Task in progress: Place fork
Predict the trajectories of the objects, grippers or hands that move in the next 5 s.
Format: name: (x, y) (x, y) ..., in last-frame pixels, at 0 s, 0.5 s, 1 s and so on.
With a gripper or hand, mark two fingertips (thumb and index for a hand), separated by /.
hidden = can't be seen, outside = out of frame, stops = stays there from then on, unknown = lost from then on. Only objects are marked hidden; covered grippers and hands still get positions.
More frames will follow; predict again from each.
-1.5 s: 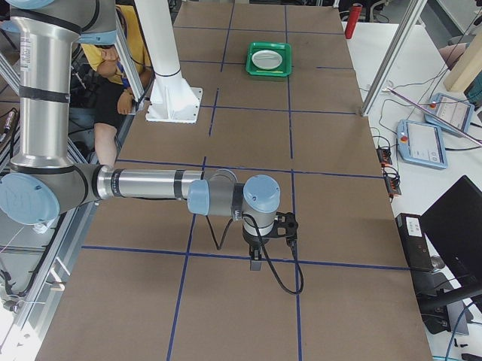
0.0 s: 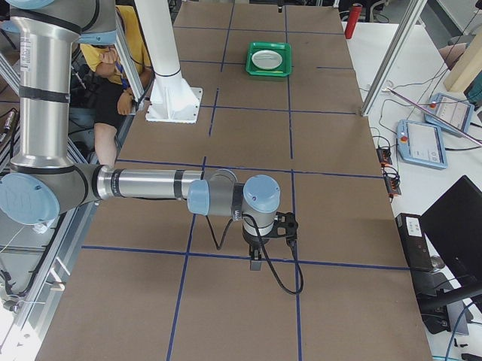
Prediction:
pale plastic fork: (267, 59) (267, 59) (267, 59) (267, 59) (267, 59) (266, 57) (266, 55) (266, 52) (267, 45) stops
right gripper: (280, 13)/(280, 11) (275, 32)/(275, 30) (270, 52)/(270, 49) (268, 60)/(268, 57) (267, 61)/(267, 58) (266, 59)/(266, 57) (266, 57)/(266, 55) (266, 54)/(266, 52) (267, 47)/(267, 44) stops
hand on the left: (111, 49)/(102, 53) (116, 78)/(111, 83) (120, 107)/(120, 113) (126, 119)/(126, 126) (129, 120)/(129, 127) (130, 118)/(130, 125) (132, 118)/(131, 125) (133, 117)/(132, 124) (135, 112)/(135, 120) stops
hand on the right: (130, 106)/(128, 114) (127, 108)/(129, 114) (125, 109)/(129, 114) (125, 110)/(131, 114) (126, 108)/(132, 113) (127, 107)/(133, 112) (128, 107)/(133, 112) (129, 107)/(134, 111) stops

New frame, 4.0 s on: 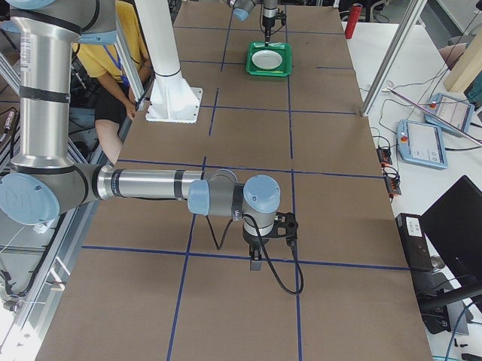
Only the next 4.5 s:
right gripper: (267, 47)/(267, 44) (267, 48)/(267, 46) (267, 49)/(267, 47) (272, 43)/(272, 40) (277, 31)/(277, 29) (279, 8)/(279, 5) outside outside outside outside

